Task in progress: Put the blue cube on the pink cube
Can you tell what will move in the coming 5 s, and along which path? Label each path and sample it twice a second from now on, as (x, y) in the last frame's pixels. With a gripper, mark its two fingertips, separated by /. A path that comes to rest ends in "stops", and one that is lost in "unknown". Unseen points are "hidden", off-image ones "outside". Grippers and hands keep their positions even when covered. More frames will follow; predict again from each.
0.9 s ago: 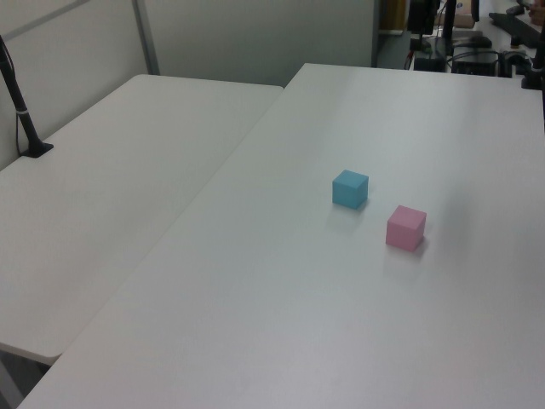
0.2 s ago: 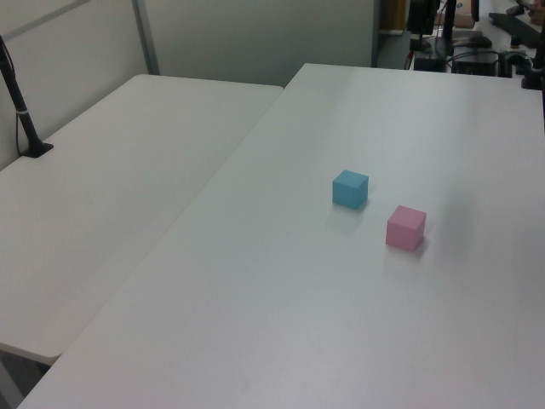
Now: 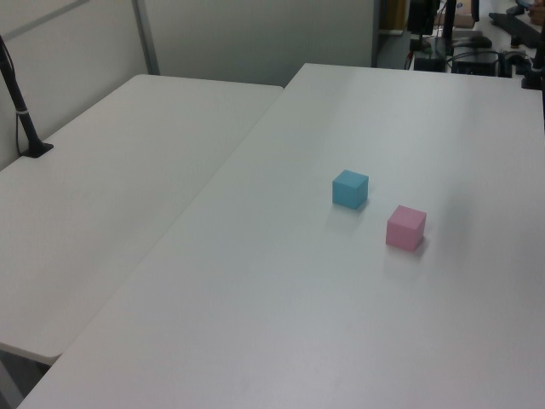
blue cube: (350, 189) (350, 189) (350, 189) (350, 189) (350, 189) (349, 190) (366, 171) (397, 162) (417, 185) (410, 194) (410, 200)
gripper: (428, 35)/(416, 51) (427, 40)/(416, 55) (414, 75)/(406, 93) (385, 122)/(373, 141) (363, 160)/(347, 178) (360, 177)/(344, 195) (362, 174)/(353, 185) (409, 140)/(403, 152) (422, 176)/(417, 190) (416, 184)/(410, 198) (418, 180)/(407, 204)

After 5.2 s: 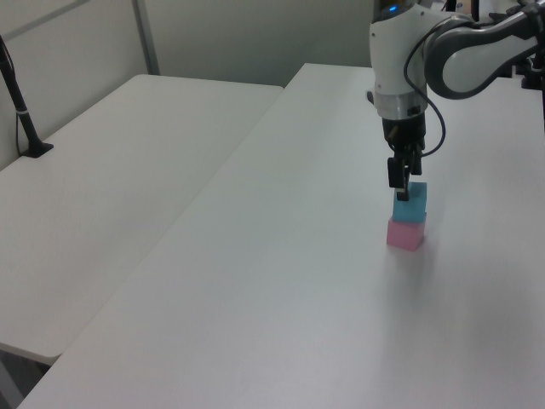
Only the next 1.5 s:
gripper: (417, 176)/(405, 200) (434, 97)/(417, 117) (435, 47)/(420, 62) (426, 33)/(411, 46)

